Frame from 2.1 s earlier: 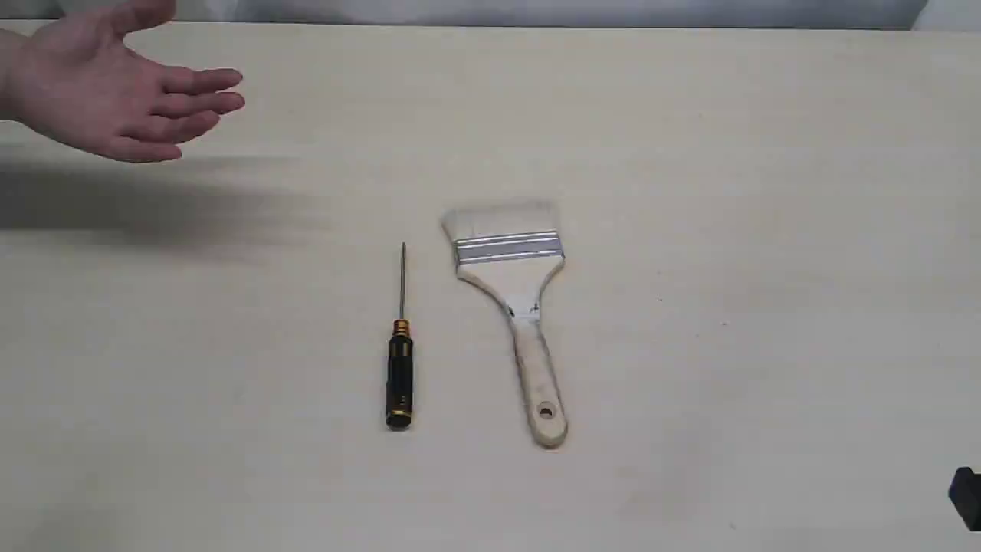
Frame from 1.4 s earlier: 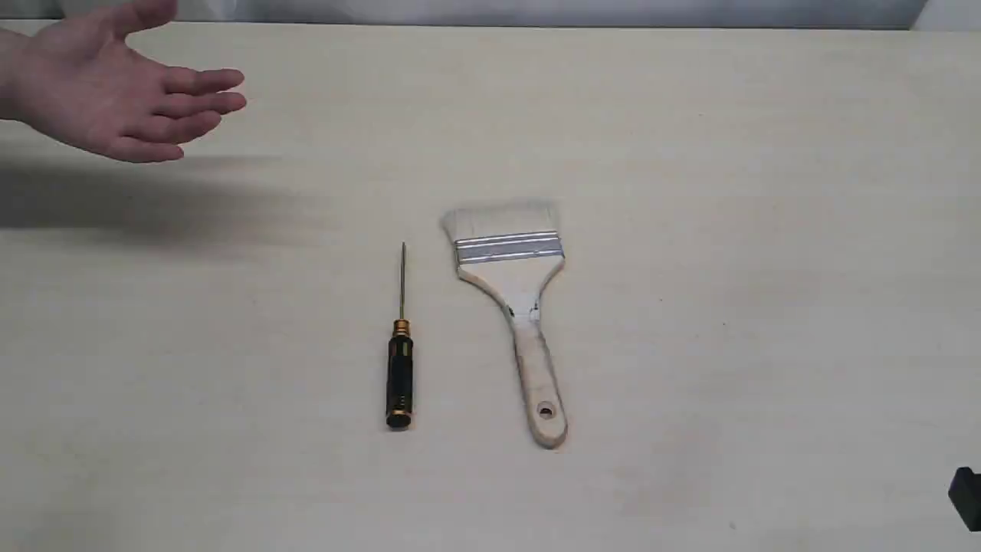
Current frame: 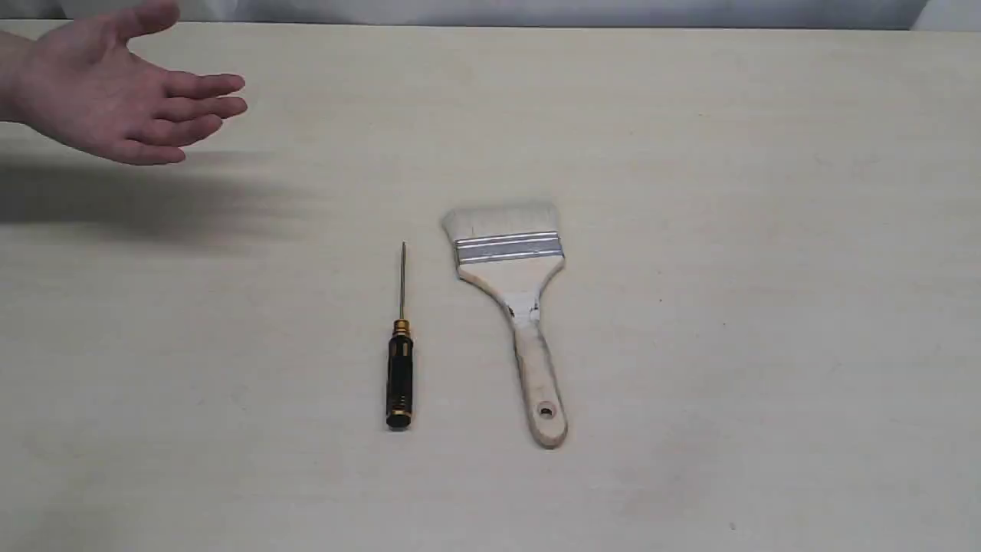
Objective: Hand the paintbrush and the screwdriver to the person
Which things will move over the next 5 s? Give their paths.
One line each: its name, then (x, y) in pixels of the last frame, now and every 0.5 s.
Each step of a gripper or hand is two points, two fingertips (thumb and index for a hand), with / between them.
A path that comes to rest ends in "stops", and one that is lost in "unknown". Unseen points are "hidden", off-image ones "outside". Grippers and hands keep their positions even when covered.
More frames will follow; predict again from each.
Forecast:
wooden-handled paintbrush: (517, 304) (517, 304) (517, 304) (517, 304) (517, 304) (517, 304) (517, 304) (517, 304) (516, 303) (509, 301) (490, 282)
human hand: (175, 11)/(242, 83) (172, 11)/(239, 83) (167, 8)/(235, 80) (170, 8)/(237, 78) (172, 11)/(239, 81) (173, 21)/(239, 91) (166, 9)/(235, 74) (162, 27)/(226, 99) (165, 36)/(229, 108) (164, 51)/(227, 124) (167, 62)/(228, 137)
robot's right gripper: outside outside outside outside (819, 37)/(854, 1) outside (591, 215)/(652, 197) (518, 264)/(576, 246) (482, 309)/(536, 291) (480, 336)/(540, 315) (487, 327)/(522, 315)

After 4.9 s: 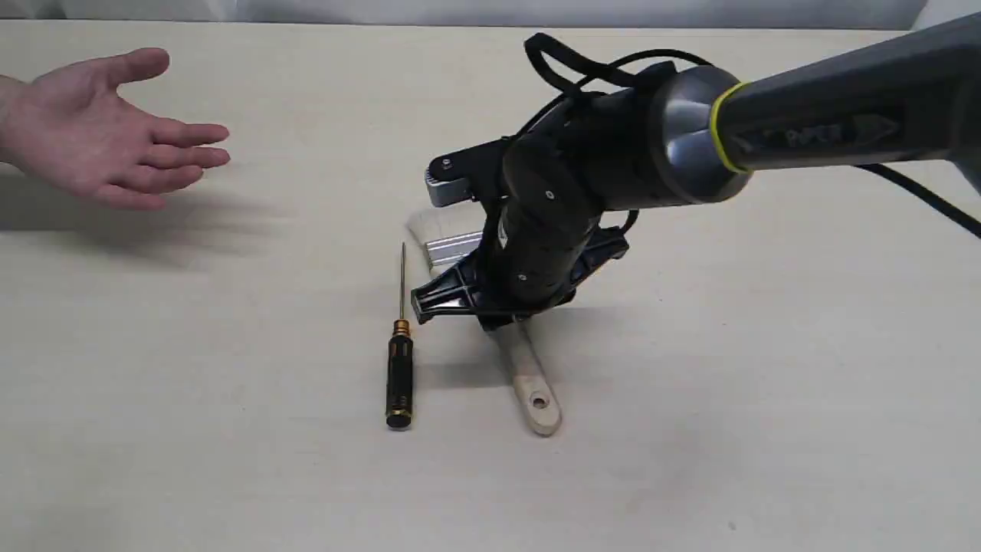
wooden-handled paintbrush: (490, 297) (489, 221) (418, 56) (266, 25) (137, 81) (43, 130) hidden hidden hidden hidden hidden
black and gold screwdriver: (400, 353) (400, 353) (400, 353) (400, 353) (400, 353) (400, 353) (400, 353) (400, 353) (400, 353) (393, 351) (355, 342)
human hand: (166, 60)/(227, 133) (173, 69)/(232, 150) (202, 60)/(263, 142) (227, 44)/(291, 138) (191, 85)/(259, 173) (46, 212)/(116, 215) outside outside (167, 9)/(249, 82) (226, 43)/(297, 141) (246, 43)/(305, 141)
robot's right gripper: (488, 328)/(523, 316) (488, 284)/(525, 272) (437, 37)/(488, 36) outside (156, 156)/(217, 136) (146, 89)/(221, 71) (286, 138)/(363, 119) (336, 239)/(403, 218) (347, 325)/(404, 303) (372, 384)/(423, 361) (371, 378)/(395, 364)

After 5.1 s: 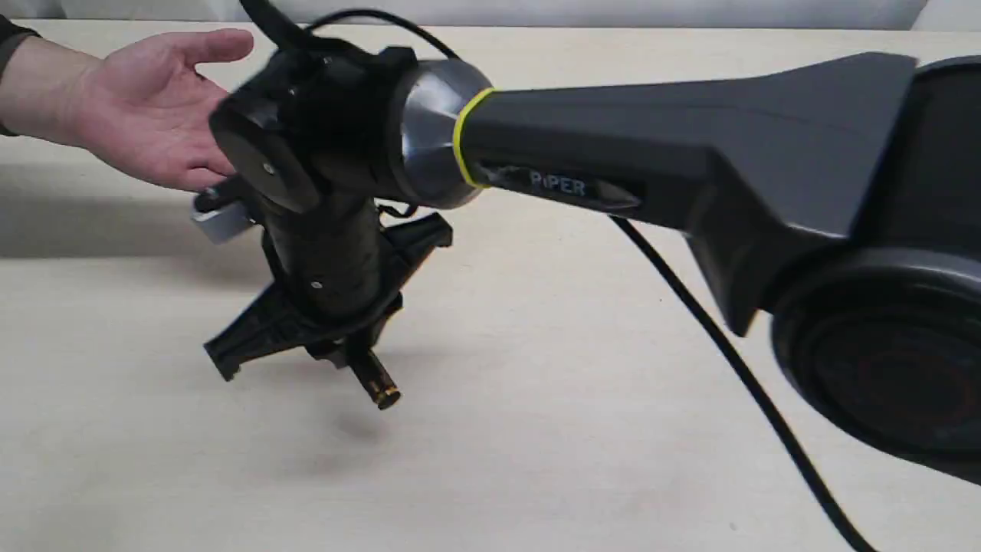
black and gold screwdriver: (348, 340) (244, 232) (133, 117) hidden hidden hidden hidden hidden hidden hidden hidden
human hand: (250, 43)/(307, 141) (240, 58)/(303, 162) (230, 74)/(299, 184) outside outside outside outside outside outside outside outside
robot's right gripper: (349, 366)/(373, 351) (146, 118)/(185, 102) (112, 154)/(160, 133) (198, 152)/(210, 145) outside outside (806, 182)/(816, 177) (672, 411)/(679, 405) (681, 354)/(688, 348) (821, 298)/(827, 292) (942, 280)/(950, 277)

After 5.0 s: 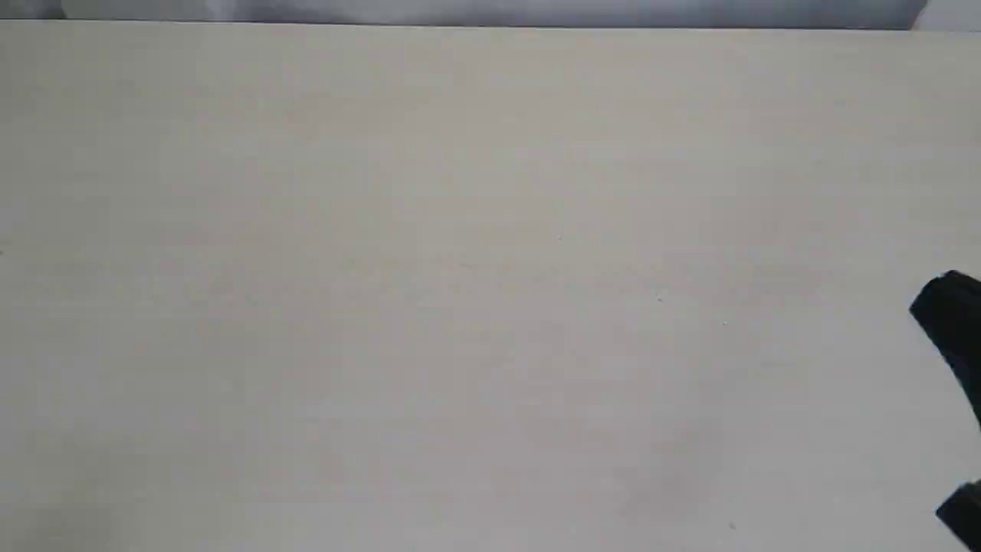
robot's right gripper: (942, 280)/(950, 277) outside outside outside outside outside outside stops

